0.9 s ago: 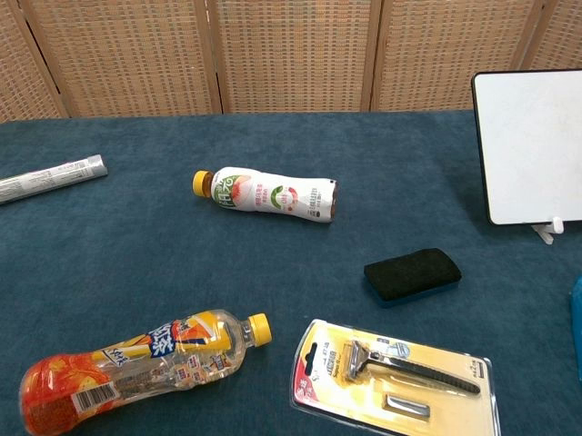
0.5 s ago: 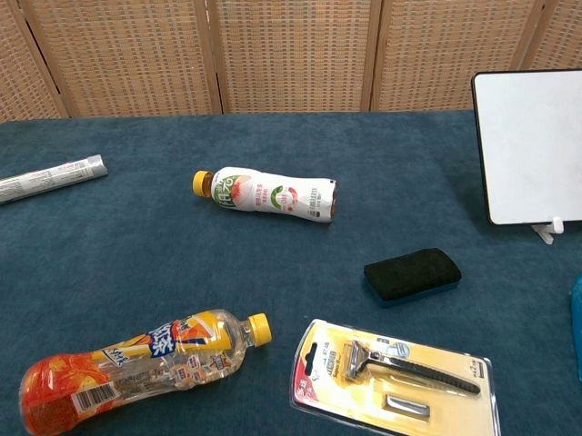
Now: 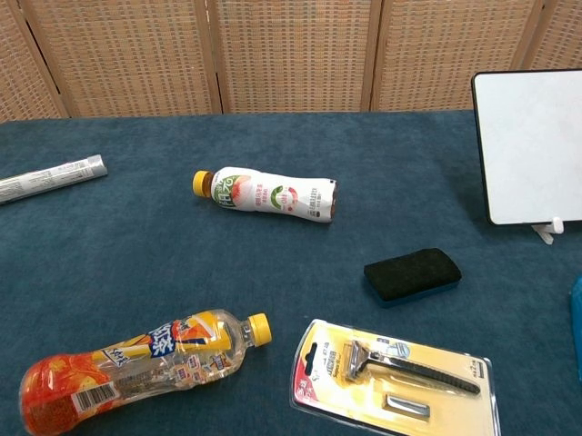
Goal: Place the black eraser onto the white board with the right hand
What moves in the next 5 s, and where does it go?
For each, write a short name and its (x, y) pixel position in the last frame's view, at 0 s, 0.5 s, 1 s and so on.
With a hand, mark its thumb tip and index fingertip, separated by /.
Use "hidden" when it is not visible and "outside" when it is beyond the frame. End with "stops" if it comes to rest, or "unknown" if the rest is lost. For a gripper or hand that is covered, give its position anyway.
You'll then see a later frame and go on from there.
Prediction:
right robot hand: outside outside outside (555, 275)/(494, 191) (463, 285)/(415, 216) (433, 303)/(390, 241) (425, 295)/(386, 237) (434, 295)/(396, 241) (437, 300)/(403, 250) (429, 301)/(400, 256) (426, 301)/(404, 261)

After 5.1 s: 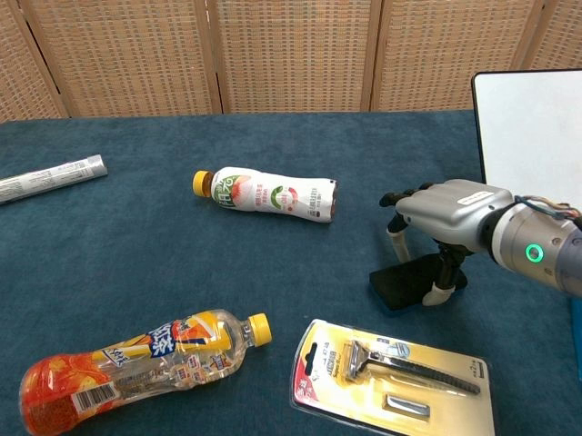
black eraser with blue base: (418, 284) (430, 275) (455, 232) (540, 153) (580, 120) (579, 118) (572, 125) (562, 126) (556, 130) (552, 133) (551, 134)
right robot hand: (426, 301)/(406, 262) (436, 292)/(419, 253) (459, 249)/(446, 209) (542, 171)/(540, 126) (580, 140)/(580, 92) (570, 134)/(580, 92) (562, 139)/(580, 101) (551, 141)/(573, 105) (547, 144)/(567, 109) (544, 146)/(563, 112) (545, 147)/(560, 108)

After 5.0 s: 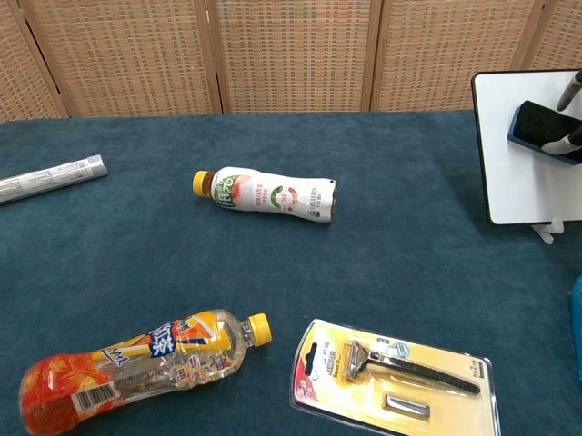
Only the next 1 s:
right robot hand: (545, 147)/(560, 108) (549, 145)/(577, 55) outside

